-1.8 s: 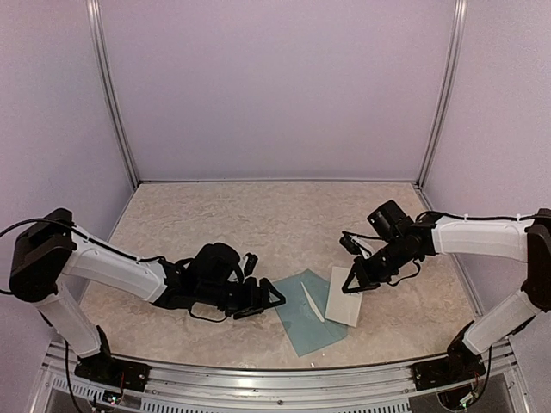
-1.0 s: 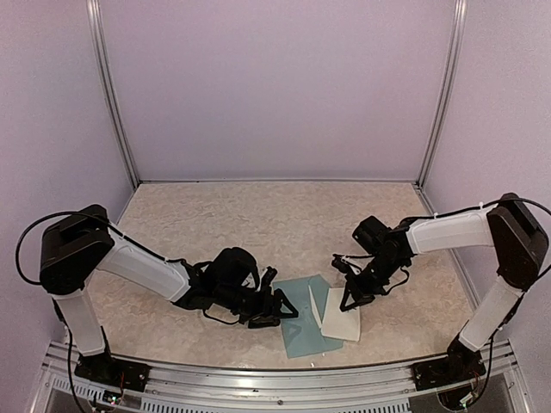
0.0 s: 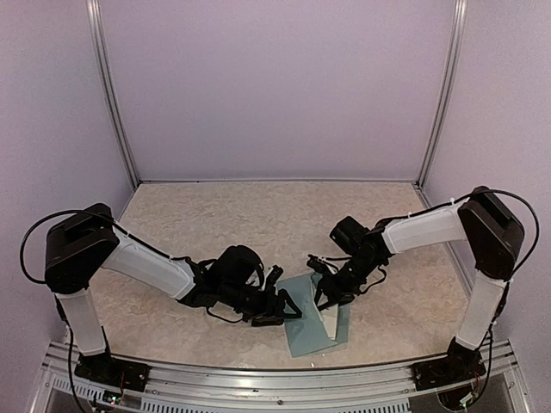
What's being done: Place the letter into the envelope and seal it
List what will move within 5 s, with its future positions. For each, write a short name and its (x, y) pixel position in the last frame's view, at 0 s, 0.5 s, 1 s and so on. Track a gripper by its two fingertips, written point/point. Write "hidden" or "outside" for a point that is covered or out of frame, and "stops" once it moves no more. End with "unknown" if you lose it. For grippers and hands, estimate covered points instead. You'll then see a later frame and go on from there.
folded white letter: (319, 315) (316, 316) (315, 316) (310, 313) (307, 312) stops
robot's left gripper: (282, 321)/(300, 315) (271, 310)/(290, 305) (271, 306)/(290, 300) (276, 304)/(294, 300) (277, 304)/(295, 299) (272, 317)/(292, 313) (277, 321)/(296, 316) (279, 321)/(297, 317) (276, 300)/(291, 296) (291, 309)/(303, 307) (291, 309)/(302, 308)
robot's right gripper: (314, 309)/(323, 309) (326, 294)/(342, 292) (321, 305)/(337, 305) (310, 303)/(325, 302) (298, 300)/(314, 298) (312, 315)/(332, 314) (305, 325)/(325, 324) (299, 325)/(320, 324) (324, 286)/(345, 289) (331, 293)/(348, 298) (322, 295)/(336, 300)

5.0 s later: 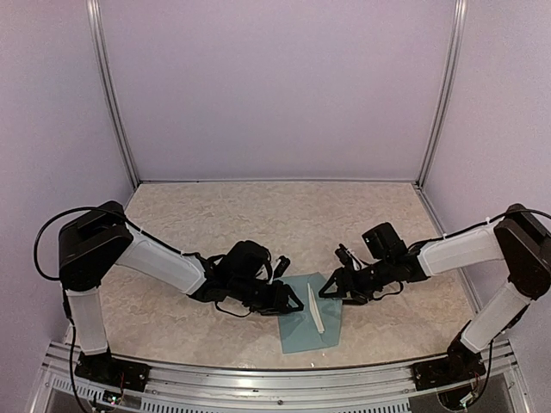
round red sticker: hidden hidden hidden (231, 285) (231, 285) (232, 286) (233, 284) (233, 282) (238, 277) (259, 268) (283, 278)
robot's left gripper: (291, 309)/(302, 308) (290, 309)/(301, 307) (262, 284)/(275, 281) (226, 267)/(234, 264) (221, 277)/(230, 275) (223, 281)/(232, 278) (232, 281)/(237, 280) (233, 282)/(233, 282) (233, 261)/(233, 260) (255, 256)/(256, 256) (284, 272)/(284, 272)
robot's right gripper: (320, 295)/(333, 300) (297, 306)/(310, 311) (291, 283)/(303, 287) (258, 263)/(266, 263) (247, 278)/(253, 278) (241, 282)/(245, 281) (240, 282)/(244, 281) (240, 281)/(244, 280) (241, 278)/(244, 277) (274, 251)/(286, 250) (315, 306)/(317, 306)

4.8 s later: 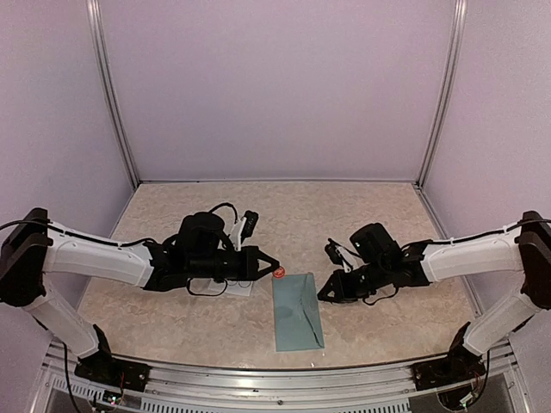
round red sticker: (279, 272) (291, 289) (292, 303) (289, 305) (287, 306) stops
robot's left gripper: (277, 265)/(278, 265) (294, 283)/(294, 283) (292, 297)/(292, 297) (289, 300)/(290, 300) (288, 302)/(289, 302) (288, 302)/(289, 302) (288, 301)/(288, 302) (288, 301)/(288, 302) (279, 291)/(286, 293) (286, 296)/(287, 296) (283, 302)/(284, 303)
robot's right gripper: (318, 296)/(321, 296) (308, 315)/(309, 315) (304, 314)/(305, 314) (302, 314)/(303, 314) (301, 314)/(302, 314) (298, 306)/(299, 306) (291, 303)/(292, 303) stops

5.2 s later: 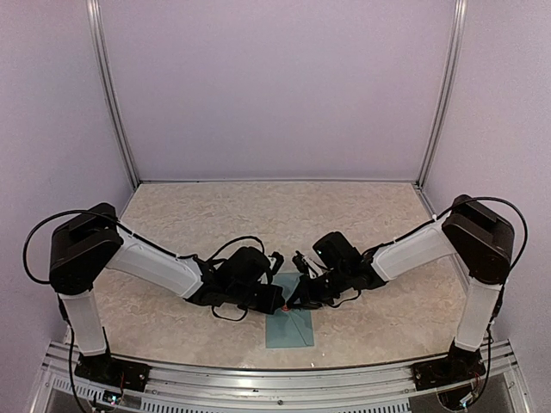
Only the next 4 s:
robot's left gripper: (282, 303)/(283, 303) (277, 303)/(278, 303) (275, 301)/(276, 301) (271, 294)/(272, 294) (272, 294)/(273, 294) (272, 294)/(273, 294) (255, 263)/(279, 266) (162, 215)/(189, 207) (98, 238)/(126, 227)
robot's right gripper: (288, 306)/(289, 306) (285, 304)/(285, 304) (281, 303)/(282, 303) (281, 303)/(282, 303) (280, 308)/(281, 308) (289, 311)/(289, 311) (289, 287)/(311, 286) (355, 230)/(380, 233) (413, 229)/(441, 232)

